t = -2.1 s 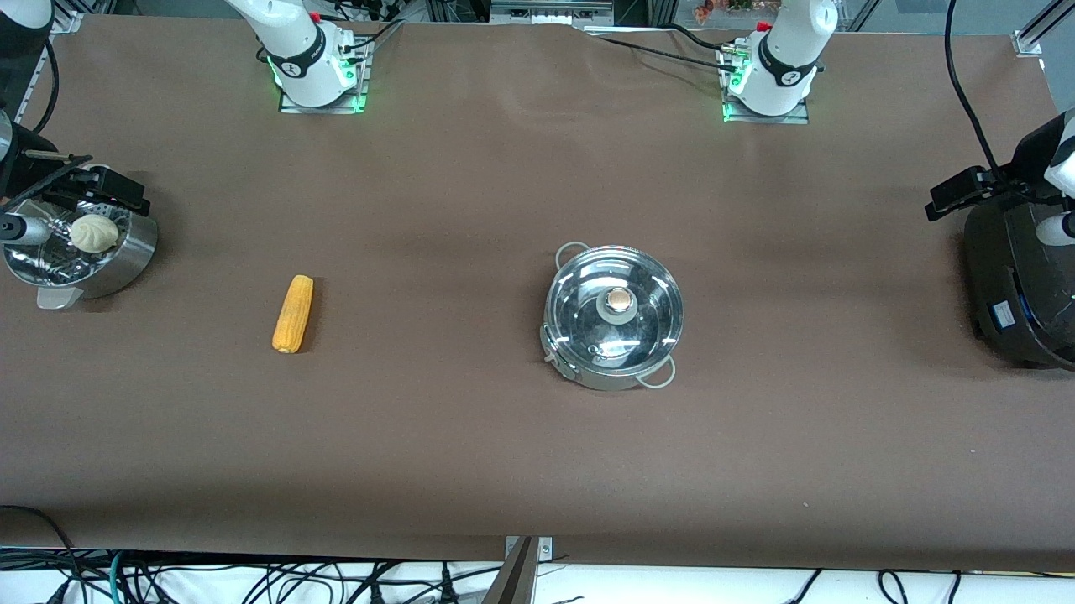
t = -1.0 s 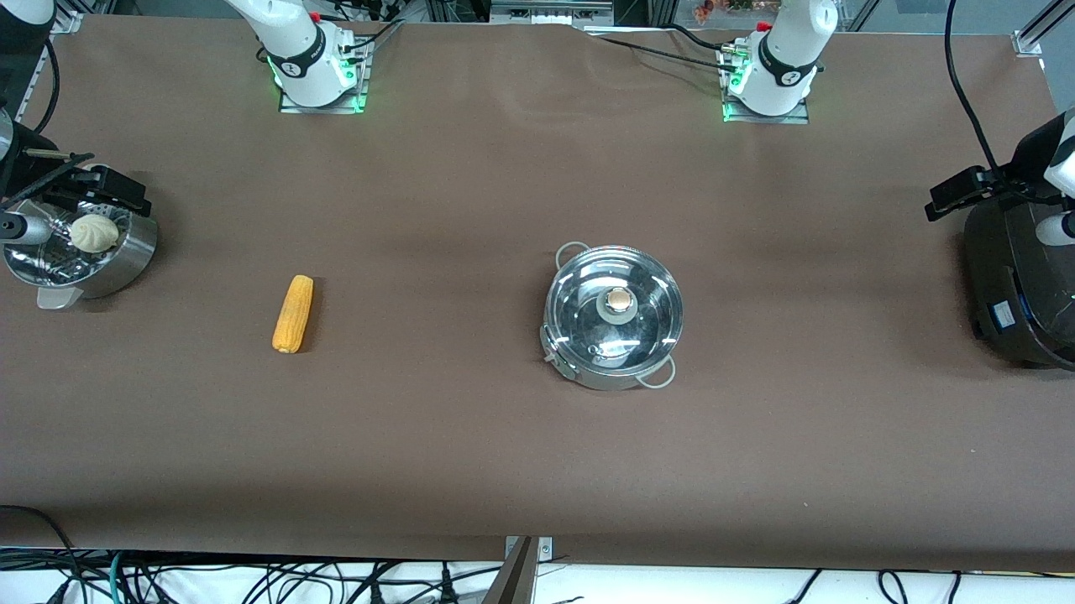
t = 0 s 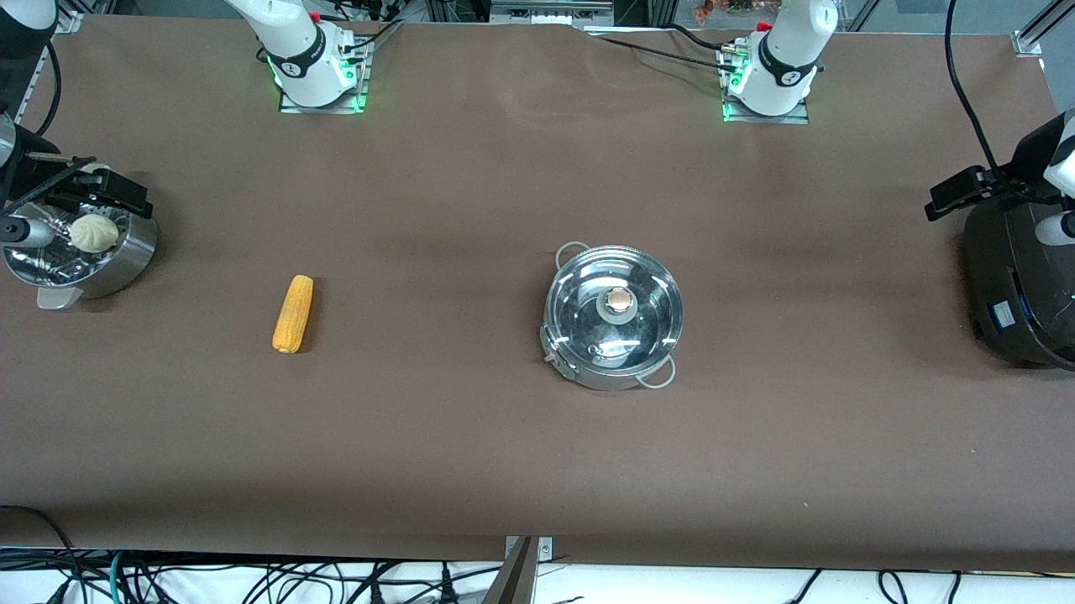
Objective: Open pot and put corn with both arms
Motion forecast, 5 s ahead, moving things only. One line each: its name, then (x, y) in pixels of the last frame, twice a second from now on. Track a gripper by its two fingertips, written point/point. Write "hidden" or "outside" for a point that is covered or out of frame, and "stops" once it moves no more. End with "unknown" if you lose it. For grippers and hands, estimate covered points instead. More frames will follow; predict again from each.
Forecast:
robot's left gripper: (930, 213)/(998, 205) (930, 213)/(998, 205) (930, 213)/(998, 205) (928, 213)/(996, 205) (927, 216)/(995, 208) (924, 221)/(991, 214) (895, 226)/(959, 221) (818, 248)/(878, 243) (711, 233)/(769, 229) (635, 239)/(691, 235) (607, 272)/(661, 264)
robot's right gripper: (81, 208)/(146, 213) (78, 209)/(144, 213) (90, 229)/(154, 234) (122, 260)/(181, 264) (198, 315)/(249, 318) (241, 330)/(289, 333) (256, 326)/(301, 329) (263, 316)/(307, 319) (267, 310)/(309, 312) stops

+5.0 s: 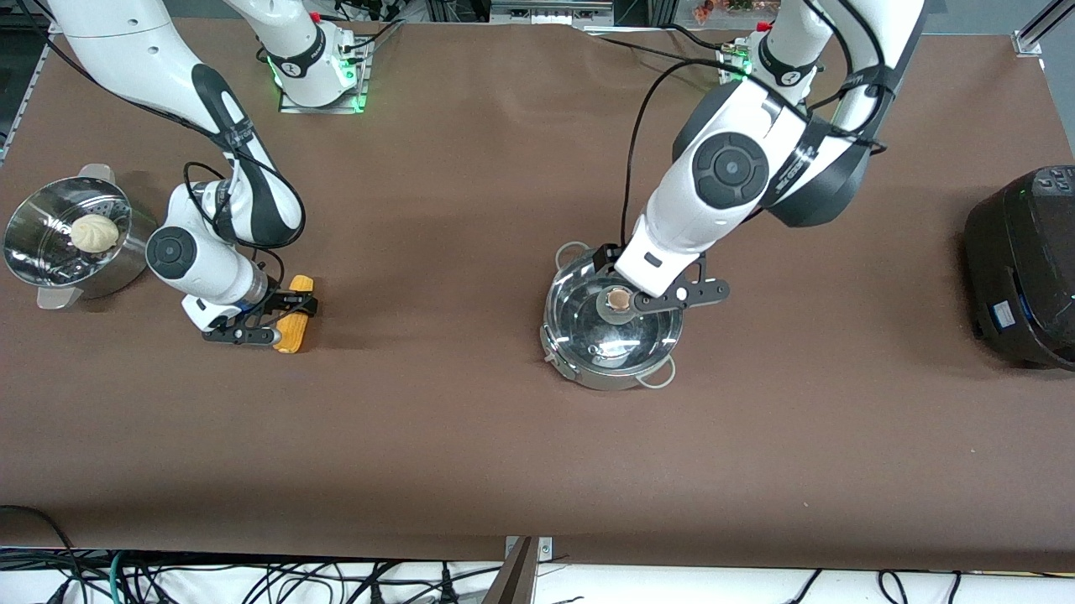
yellow corn cob: (292, 314) (291, 314) (291, 314) (261, 311) (230, 303) (218, 292) (270, 286) (335, 273) (390, 272) (515, 276) (583, 288)
glass pot lid with knob: (615, 309) (615, 309) (615, 309) (615, 309) (615, 309) (615, 309) (616, 309) (632, 309) (701, 313) (788, 327) (821, 340)
robot's left gripper: (608, 269)/(662, 262) (599, 290)/(650, 281) (594, 299)/(644, 290) (595, 300)/(639, 292) (600, 301)/(638, 294) (602, 302)/(633, 296) (603, 302)/(630, 297) (618, 299)/(646, 293) (690, 307)/(719, 302) (793, 319)/(822, 317) (837, 334)/(863, 337)
robot's right gripper: (269, 310)/(309, 312) (281, 310)/(301, 311) (284, 311)/(298, 311) (267, 307)/(283, 307) (220, 296)/(238, 295) (206, 290)/(227, 288) (267, 280)/(287, 277) (324, 269)/(345, 267) (385, 268)/(406, 268) (511, 273)/(531, 273) (580, 284)/(599, 283)

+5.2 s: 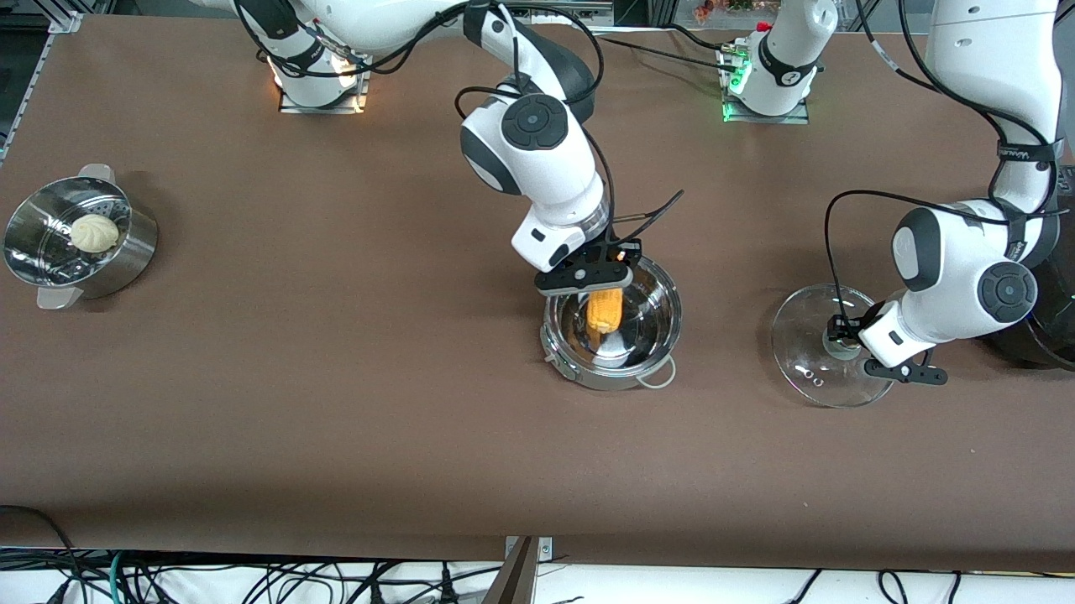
yellow corn cob: (608, 292) (619, 295) (622, 301) (619, 308) (620, 320) (616, 319) (612, 315) stops
robot's left gripper: (834, 337)/(860, 340) (832, 342)/(856, 346) (828, 340)/(860, 346) (823, 325)/(867, 332) (850, 296)/(897, 304) (902, 263)/(957, 276) (952, 209)/(1016, 227) (956, 176)/(1028, 187) (921, 176)/(992, 176) stops
robot's right gripper: (597, 285)/(616, 283) (617, 286)/(635, 284) (614, 292)/(632, 289) (611, 298)/(628, 295) (595, 299)/(641, 291) (575, 300)/(626, 294) (443, 319)/(502, 315) (284, 334)/(345, 331) (155, 324)/(216, 326) (105, 334)/(166, 330) (107, 287)/(175, 296)

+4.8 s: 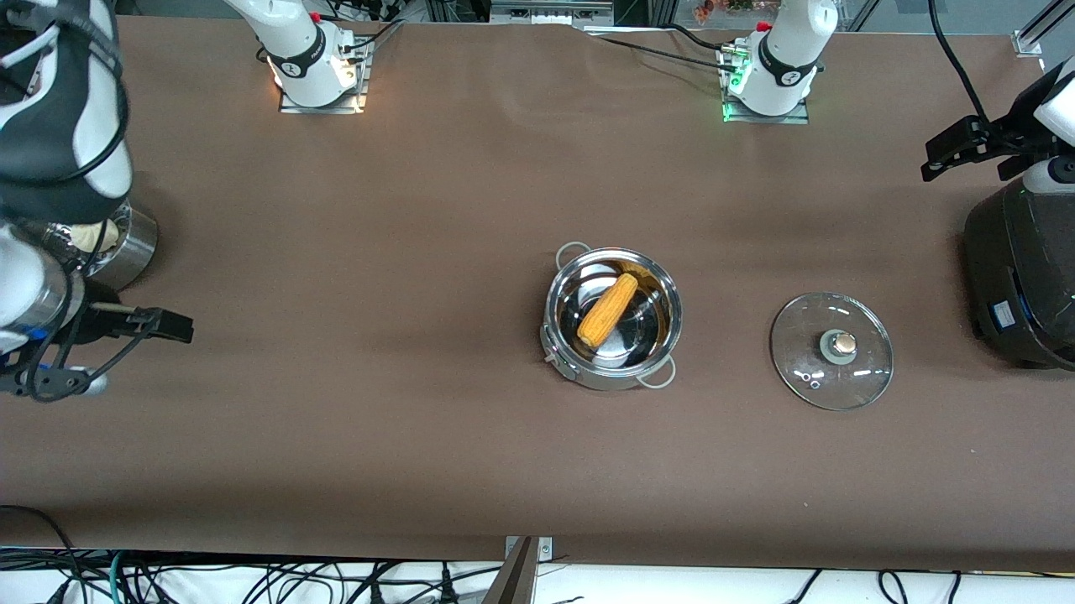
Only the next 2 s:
robot's right gripper: (121, 329)/(187, 334) (98, 233)/(164, 243) (87, 192)/(151, 199) (97, 196)/(160, 200) (88, 208)/(152, 212)

